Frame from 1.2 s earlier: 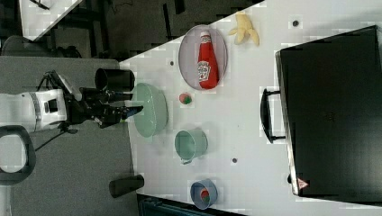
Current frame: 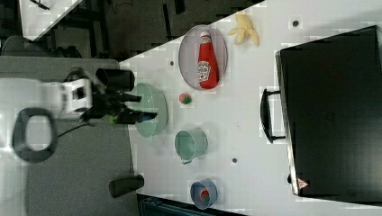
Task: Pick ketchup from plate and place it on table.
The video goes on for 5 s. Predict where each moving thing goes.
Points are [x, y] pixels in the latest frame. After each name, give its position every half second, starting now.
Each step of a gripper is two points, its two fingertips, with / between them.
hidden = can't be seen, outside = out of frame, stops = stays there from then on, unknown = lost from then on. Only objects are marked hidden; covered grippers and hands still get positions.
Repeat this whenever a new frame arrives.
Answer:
red ketchup bottle: [207, 63] [207, 63] [207, 63] [207, 63] [206, 61] [204, 60] [191, 57] [164, 57] [167, 77] [187, 105] [213, 112]
black robot gripper: [157, 115]/[141, 98] [175, 101]/[162, 89] [192, 87]/[183, 79] [210, 73]/[204, 70] [215, 72]/[209, 70] [219, 71]/[213, 70] [205, 68]/[198, 68] [180, 71]/[174, 70] [182, 94]/[175, 93] [199, 123]/[192, 121] [219, 129]/[211, 126]

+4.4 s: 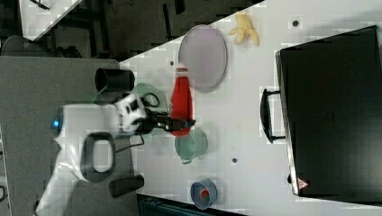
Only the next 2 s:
red ketchup bottle: [182, 103] [208, 110] [232, 117] stops
black robot gripper: [195, 122]/[188, 121] [215, 128]/[207, 125] [231, 132]/[222, 127] [203, 122]/[185, 110] [163, 122]/[145, 105]

